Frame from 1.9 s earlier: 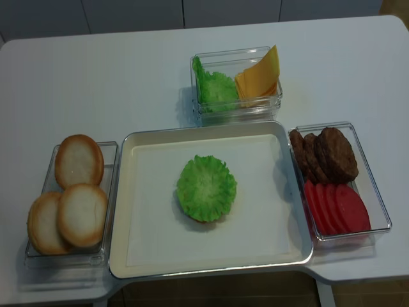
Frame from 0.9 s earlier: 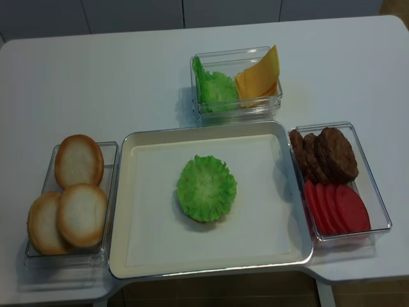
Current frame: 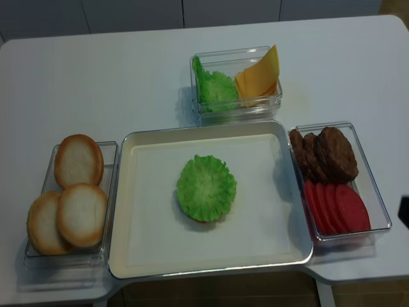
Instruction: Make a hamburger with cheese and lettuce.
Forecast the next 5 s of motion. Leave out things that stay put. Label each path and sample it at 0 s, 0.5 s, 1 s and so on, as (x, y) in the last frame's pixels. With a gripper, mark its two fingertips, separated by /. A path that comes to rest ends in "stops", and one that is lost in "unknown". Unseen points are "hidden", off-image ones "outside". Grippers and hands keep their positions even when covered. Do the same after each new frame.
red tomato slice: (315, 207) (315, 207) (315, 207) (315, 207) (315, 207) (315, 207) (314, 207) (313, 204) (311, 201) (309, 197) (307, 192)
black robot gripper: outside (350, 132)/(374, 141) (337, 151)/(360, 155) (320, 174)/(342, 173) (303, 198)/(323, 191) (302, 201)/(316, 196) (307, 198)/(313, 196) (306, 192)/(312, 190) (306, 186)/(312, 184) (305, 181)/(311, 180) (304, 177)/(310, 176)

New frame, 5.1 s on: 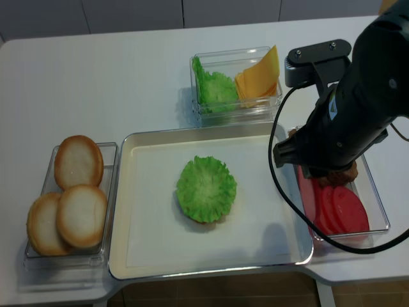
red tomato slice: (307, 191) (281, 177) (255, 163) (235, 161) (228, 168) (223, 165) (219, 165) (221, 169) (220, 170) (219, 173) (210, 181)
black robot gripper: (304, 176)/(310, 175) (278, 162)/(284, 161) (251, 148)/(258, 147) (229, 149)/(236, 147) (219, 161)/(226, 159) (214, 159)/(221, 156) (210, 158)/(216, 156) (211, 162)/(218, 159) (208, 164)/(218, 159) (204, 167)/(221, 158) (196, 173)/(230, 153)

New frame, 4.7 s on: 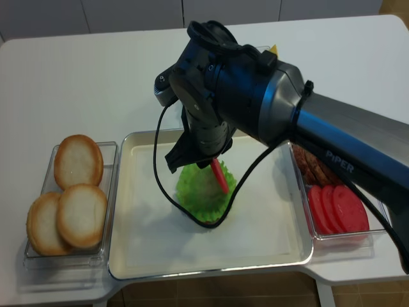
red tomato slice: (219, 174) (206, 184) (203, 187) stops
black robot gripper: (203, 168)/(222, 157) (192, 176)/(234, 151) (189, 178)/(237, 148) (256, 130)/(295, 116) (327, 130)/(364, 127) outside outside outside outside outside outside

